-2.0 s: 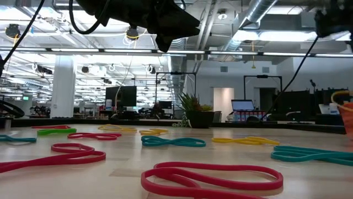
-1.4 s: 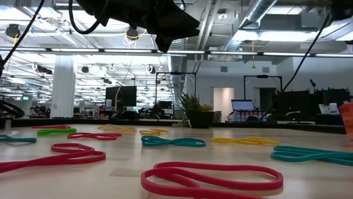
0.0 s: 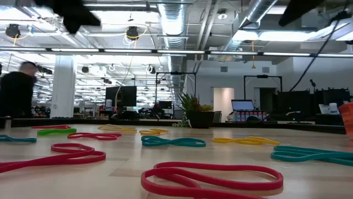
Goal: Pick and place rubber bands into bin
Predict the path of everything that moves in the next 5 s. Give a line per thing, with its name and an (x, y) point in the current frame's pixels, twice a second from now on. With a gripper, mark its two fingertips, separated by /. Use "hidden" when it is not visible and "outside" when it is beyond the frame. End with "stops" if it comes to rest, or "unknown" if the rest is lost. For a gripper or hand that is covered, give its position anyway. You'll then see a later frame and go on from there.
yellow rubber band: (153, 132) (153, 132) (153, 132) (153, 132) (157, 129) (183, 87) (183, 79) (176, 82) (174, 83) (175, 87) (171, 91)
robot's left gripper: (101, 30)/(101, 25) (92, 92)/(95, 89) (140, 100)/(143, 97) (162, 128)/(165, 125) (162, 127)/(163, 126) (180, 61)/(180, 61) (180, 51)/(180, 51) (180, 55)/(180, 55) (179, 56)/(179, 56) (178, 50)/(178, 50) (170, 60)/(170, 60)
robot's right gripper: (280, 27)/(280, 29) (251, 37)/(250, 43) (226, 59)/(227, 62) (218, 51)/(219, 54) (217, 48)/(217, 52) (207, 53)/(207, 57) (179, 60)/(179, 63) (178, 58)/(178, 61) (178, 59)/(178, 62) (180, 67)/(181, 70) (180, 67)/(180, 70)

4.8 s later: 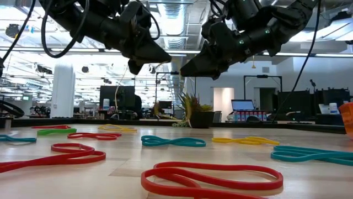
yellow rubber band: (172, 92) (171, 90) (170, 89) (172, 86) (174, 90) (197, 108) (325, 88) (333, 107) (338, 110) (339, 112) (344, 113)
robot's left gripper: (170, 59)/(170, 59) (170, 60)/(170, 60) (169, 63)/(169, 63) (172, 56)/(172, 56) (171, 60)/(171, 60) (167, 67)/(169, 63) (161, 74)/(164, 72) (160, 76)/(162, 74) (160, 75)/(163, 73) (165, 69)/(167, 66) (164, 70)/(166, 67)
robot's right gripper: (181, 70)/(182, 73) (180, 66)/(180, 69) (180, 66)/(180, 69) (180, 66)/(180, 69) (180, 68)/(180, 68) (195, 84)/(195, 84) (301, 55)/(301, 55) outside outside (341, 92)/(345, 94) (339, 109)/(341, 110)

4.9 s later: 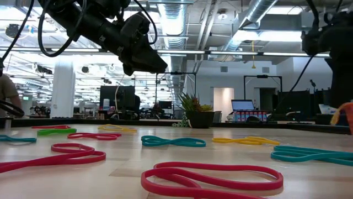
yellow rubber band: (343, 113) (348, 114) (348, 113) (349, 120) (351, 118) (350, 116) (350, 117) (348, 110) (349, 109) hidden hidden
robot's left gripper: (164, 70)/(166, 67) (165, 70)/(166, 66) (165, 70)/(166, 66) (165, 70)/(166, 66) (165, 70)/(167, 66) (165, 70)/(166, 66) (164, 70)/(166, 67) (165, 70)/(166, 66) (165, 70)/(166, 66) (163, 72)/(165, 68) (153, 75)/(154, 71)
robot's right gripper: (335, 107)/(337, 108) (345, 111)/(347, 112) (348, 95)/(349, 97) outside outside outside outside outside outside outside outside

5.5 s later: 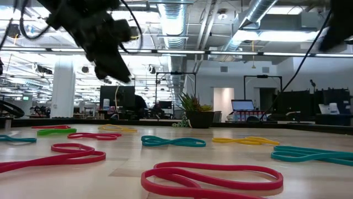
yellow rubber band: (117, 129) (117, 129) (117, 129) (117, 129) (117, 128) (129, 117) (173, 77) (189, 59) (191, 53) (192, 62) (207, 71)
robot's left gripper: (129, 80)/(129, 75) (93, 41)/(94, 36) (106, 82)/(108, 77) (130, 111)/(131, 110) (135, 130)/(137, 131) (134, 131)/(134, 131) (176, 54)/(176, 53) (197, 6)/(197, 6) (200, 13)/(200, 13) (196, 33)/(196, 33) (193, 40)/(193, 40)
robot's right gripper: (320, 50)/(324, 52) outside (275, 28)/(276, 32) outside outside/(261, 0) (255, 13)/(254, 18) (238, 29)/(237, 33) (213, 21)/(212, 28) (195, 20)/(196, 27) (196, 32)/(196, 32) (200, 61)/(200, 61)

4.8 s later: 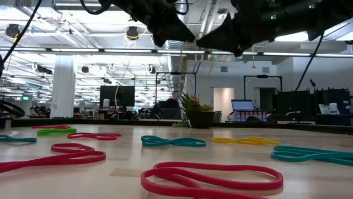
yellow rubber band: (196, 70) (220, 73) (244, 77) (268, 80) hidden hidden hidden hidden hidden hidden hidden
red rubber band: (52, 127) (52, 127) (52, 127) (52, 127) (52, 127) (52, 127) (52, 127) (52, 127) (52, 127) (55, 126) (59, 125)
robot's left gripper: (192, 40)/(192, 39) (194, 57)/(194, 57) (192, 69)/(192, 67) (165, 81)/(165, 79) (133, 76)/(133, 75) (134, 76)/(133, 75) (124, 69)/(123, 67) (84, 55)/(85, 54) (72, 88)/(76, 86) (61, 118)/(66, 119) (62, 128)/(67, 129)
robot's right gripper: (198, 44)/(198, 44) (201, 64)/(201, 65) (201, 66)/(201, 66) (261, 52)/(261, 52) outside outside outside (301, 27)/(300, 31) (273, 20)/(274, 23) (255, 55)/(256, 57) (236, 61)/(238, 62)

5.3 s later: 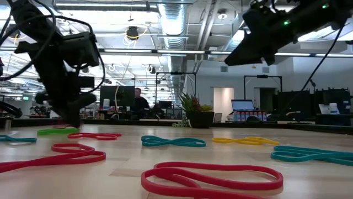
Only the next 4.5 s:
red rubber band: (62, 124) (130, 91) (139, 70) (134, 73) (142, 64) (139, 76) (132, 91) (130, 84) (142, 72) (141, 75)
robot's left gripper: (77, 128)/(78, 128) (155, 51)/(155, 51) (153, 50)/(153, 50) (151, 48)/(151, 48) (148, 43)/(148, 43) (144, 57)/(144, 57) (146, 62)/(146, 62) (153, 48)/(153, 48) (154, 43)/(154, 43) (156, 50)/(156, 50)
robot's right gripper: (225, 62)/(227, 64) (195, 58)/(196, 61) (157, 54)/(158, 57) (151, 59)/(152, 62) (152, 62)/(153, 65) (152, 63)/(153, 66) (152, 64)/(154, 68) (152, 64)/(154, 68) (152, 65)/(153, 67) (154, 69)/(154, 69)

